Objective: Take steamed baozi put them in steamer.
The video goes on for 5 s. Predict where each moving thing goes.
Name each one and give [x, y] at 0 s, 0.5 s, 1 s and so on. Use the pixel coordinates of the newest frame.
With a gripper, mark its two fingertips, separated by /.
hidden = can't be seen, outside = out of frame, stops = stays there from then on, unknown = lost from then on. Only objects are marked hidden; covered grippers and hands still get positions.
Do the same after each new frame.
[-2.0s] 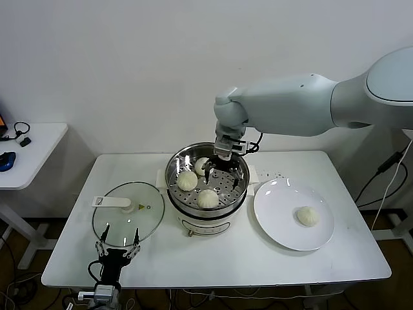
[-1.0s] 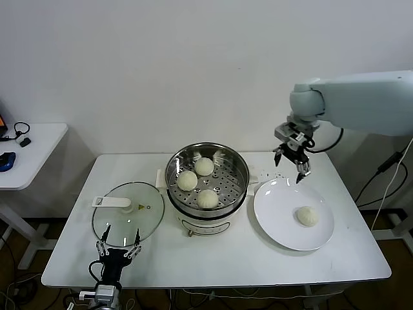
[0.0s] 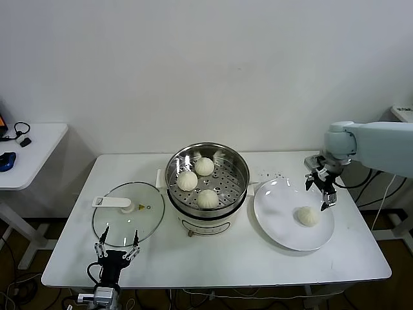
white steamed baozi: [308, 216] [308, 216] [308, 216] [308, 216] [307, 205] [305, 194] [292, 171] [259, 157] [236, 166] [230, 173] [228, 176]
robot's right gripper: [308, 188]/[321, 209] [306, 198]/[318, 219] [302, 203]/[312, 223] [302, 205]/[311, 224] [303, 206]/[311, 222] [301, 187]/[309, 203] [289, 164]/[298, 180] [255, 146]/[263, 164] [232, 157]/[239, 174] [226, 165]/[233, 182] [225, 168]/[231, 184]

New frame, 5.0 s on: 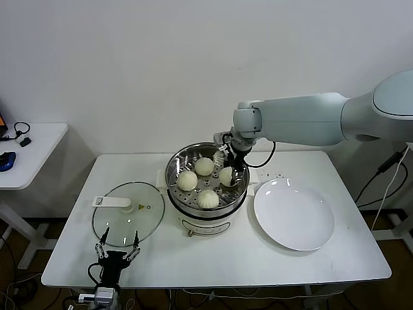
robot's right gripper: [225, 168]/[231, 184] [224, 169]/[229, 185] [223, 163]/[230, 184] [228, 151]/[234, 173] [235, 132]/[236, 156] [243, 116]/[234, 141] [257, 104]/[236, 125] [289, 109]/[261, 122] [306, 156]/[279, 162] [307, 205]/[280, 208] [304, 226]/[277, 228]

